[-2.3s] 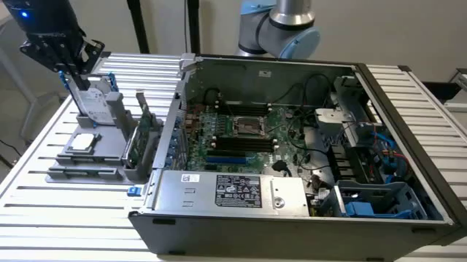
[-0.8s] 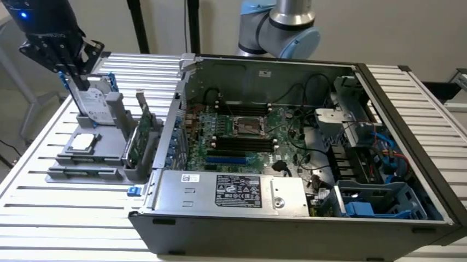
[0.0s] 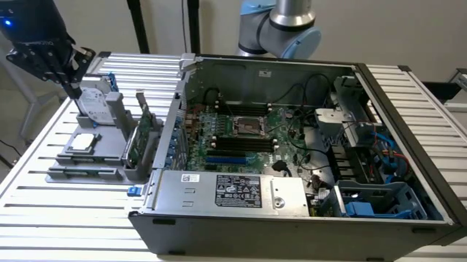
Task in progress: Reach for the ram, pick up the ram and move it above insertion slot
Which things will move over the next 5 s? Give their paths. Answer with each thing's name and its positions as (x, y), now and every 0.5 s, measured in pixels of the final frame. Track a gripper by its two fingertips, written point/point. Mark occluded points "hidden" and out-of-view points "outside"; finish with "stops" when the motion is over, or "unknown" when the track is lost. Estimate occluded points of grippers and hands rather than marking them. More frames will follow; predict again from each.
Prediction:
gripper: (78, 96)/(78, 96) (74, 100)/(74, 100) (70, 102)/(70, 102) (67, 105)/(66, 105) (63, 108)/(63, 108) (61, 112)/(60, 112) stops

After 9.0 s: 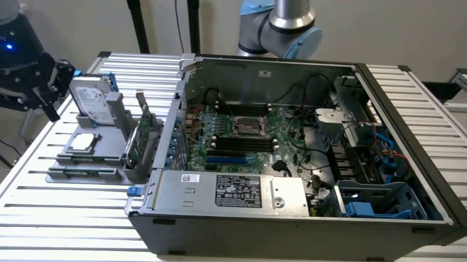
gripper: (55, 119)/(55, 119) (55, 120)/(55, 120) (58, 121)/(57, 121) (59, 121)/(59, 122) (59, 122)/(59, 122) (60, 122)/(60, 123) (61, 123)/(61, 123) (62, 123)/(62, 123) (63, 123)/(63, 124) (62, 124)/(62, 125) (62, 124)/(60, 129)

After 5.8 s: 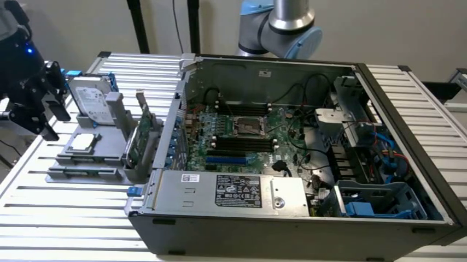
gripper: (66, 123)/(56, 141) (68, 127)/(57, 146) (69, 131)/(59, 151) (70, 136)/(60, 155) (72, 141)/(62, 160) (73, 145)/(63, 164) (74, 148)/(65, 168) (76, 151)/(67, 171) (78, 154)/(69, 174) (80, 157)/(72, 176) (83, 159)/(75, 179)

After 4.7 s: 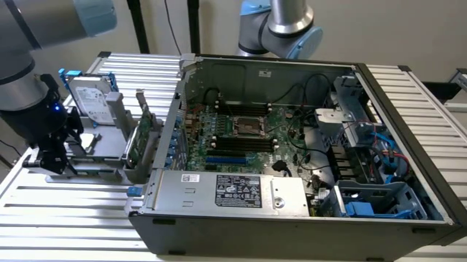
gripper: (81, 158)/(73, 177) (84, 160)/(76, 179) (86, 162)/(78, 181) (88, 163)/(80, 182) (89, 164)/(81, 183) (90, 165)/(82, 184) (91, 167)/(84, 183) (90, 172)/(87, 179) (89, 173)/(87, 177) stops

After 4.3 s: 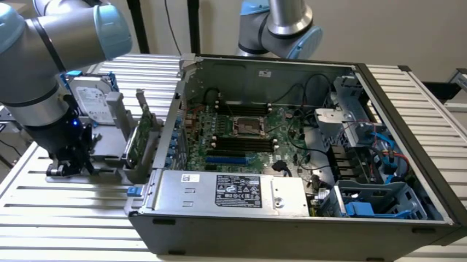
green RAM stick: (84, 172) (81, 169) (79, 166) (76, 162) (73, 159) (70, 153) (66, 146) (64, 138) (64, 129) (67, 120) (73, 112)
gripper: (89, 174)/(88, 176) (88, 174)/(87, 175) (87, 172)/(86, 174) (84, 168)/(84, 170) (80, 162)/(79, 163) (75, 155)/(75, 156) (72, 147)/(71, 149) (71, 139)/(70, 141) (72, 130)/(71, 132) (77, 121)/(76, 123) (86, 113)/(85, 115)

